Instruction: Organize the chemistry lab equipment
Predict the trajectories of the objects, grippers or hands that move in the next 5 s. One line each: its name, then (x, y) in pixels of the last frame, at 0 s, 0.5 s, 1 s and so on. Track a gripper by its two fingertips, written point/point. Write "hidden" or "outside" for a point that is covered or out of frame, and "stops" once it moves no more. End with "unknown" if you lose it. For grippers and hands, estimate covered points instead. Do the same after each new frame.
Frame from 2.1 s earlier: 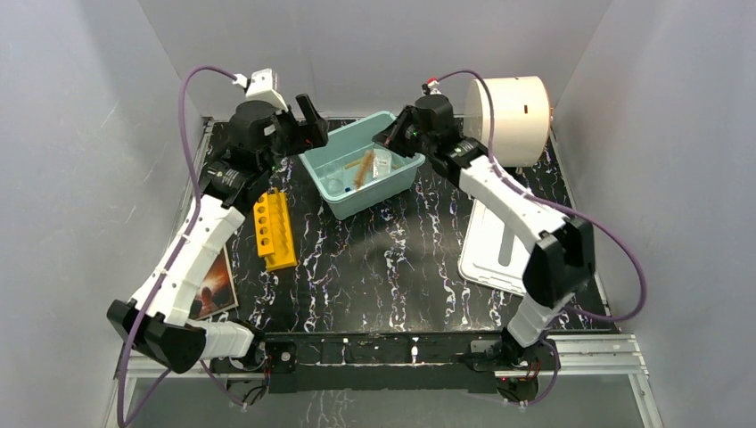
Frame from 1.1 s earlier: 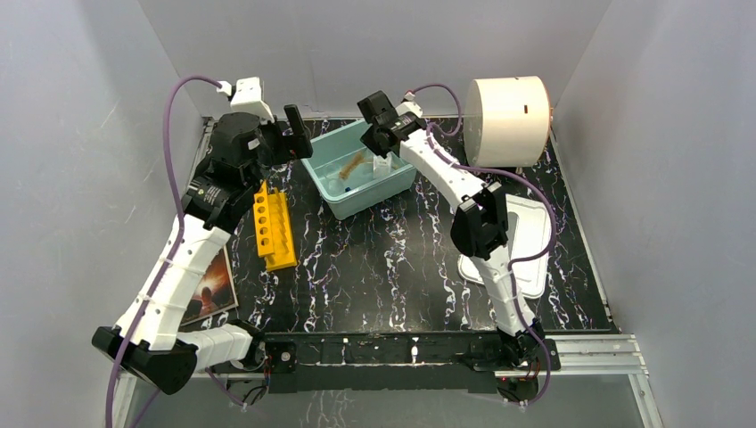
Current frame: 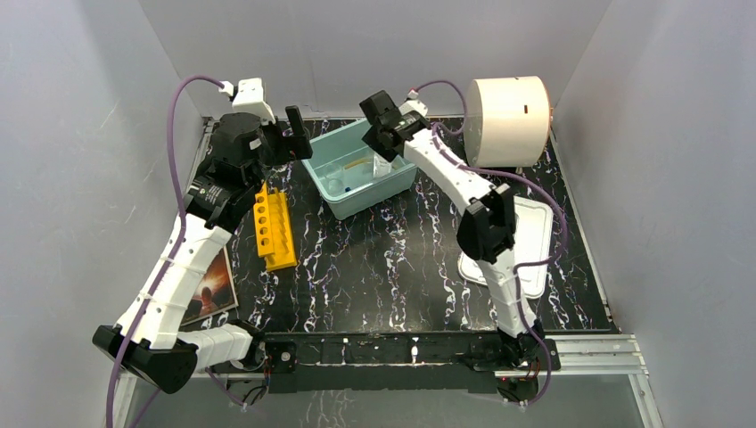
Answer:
white plastic lid: (506, 247) (506, 247) (506, 247) (506, 247) (506, 247) (505, 247) (503, 247) (488, 241) (471, 233) (456, 226) (439, 227)
robot's left gripper: (265, 135)/(307, 131) (278, 147)/(319, 145) (294, 153)/(332, 156) (299, 153)/(336, 155) (306, 155)/(342, 158) (308, 155)/(344, 159) (313, 165)/(348, 167) (360, 190)/(388, 200) (402, 231)/(426, 242) (422, 228)/(439, 236) (427, 229)/(430, 230)
robot's right gripper: (373, 143)/(384, 152) (414, 138)/(431, 143) (458, 201)/(477, 206) (473, 222)/(487, 227) (470, 233)/(483, 237) (468, 233)/(477, 236) (470, 233)/(473, 234) (461, 222)/(463, 223) (453, 211)/(455, 213) (444, 204)/(445, 206) (440, 193)/(443, 196)

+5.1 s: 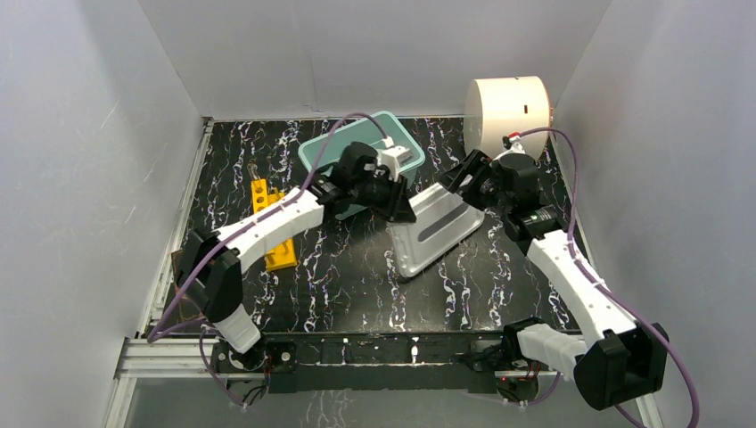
white plastic lid: (436, 227) (403, 170) (380, 127) (373, 125) (363, 127) (355, 127) (351, 134) (367, 127) (369, 133) (369, 140) (367, 145)
robot's left gripper: (411, 216)/(415, 218) (377, 173)/(381, 175) (339, 134)/(341, 133) (327, 132)/(327, 132) (317, 133)/(317, 133) (305, 133)/(305, 133) (298, 129)/(301, 125) (267, 127)/(286, 113) (281, 141)/(304, 126) (291, 156)/(318, 143) (294, 163)/(323, 151)
robot's right gripper: (438, 176)/(456, 188) (445, 149)/(469, 154) (446, 115)/(472, 121) (430, 110)/(447, 110) (421, 126)/(429, 124) (418, 121)/(419, 120) (415, 134)/(415, 134) (418, 130)/(419, 131) (419, 131)/(420, 133) (420, 140)/(424, 144) (416, 152)/(428, 157)

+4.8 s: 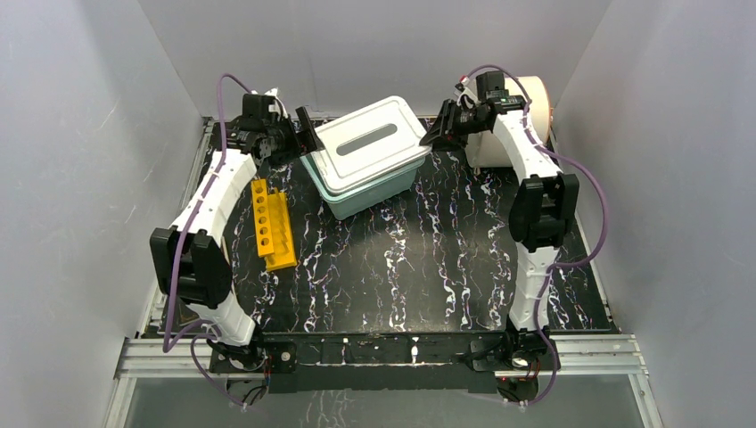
robot's left gripper: (294, 158)/(322, 146) (296, 167)/(325, 155) (295, 173)/(324, 162) (298, 171)/(315, 164) (298, 170)/(309, 166) (299, 168)/(308, 165) (291, 165)/(304, 158) (291, 157)/(302, 152) (290, 148)/(311, 138) (280, 150)/(310, 136) (259, 181)/(292, 166)
robot's right gripper: (420, 143)/(427, 149) (412, 154)/(424, 157) (416, 157)/(425, 156) (412, 151)/(425, 150) (409, 151)/(421, 149) (406, 147)/(420, 145) (403, 142)/(418, 140) (397, 141)/(413, 138) (401, 140)/(416, 138) (422, 140)/(446, 138) (463, 173)/(500, 174)

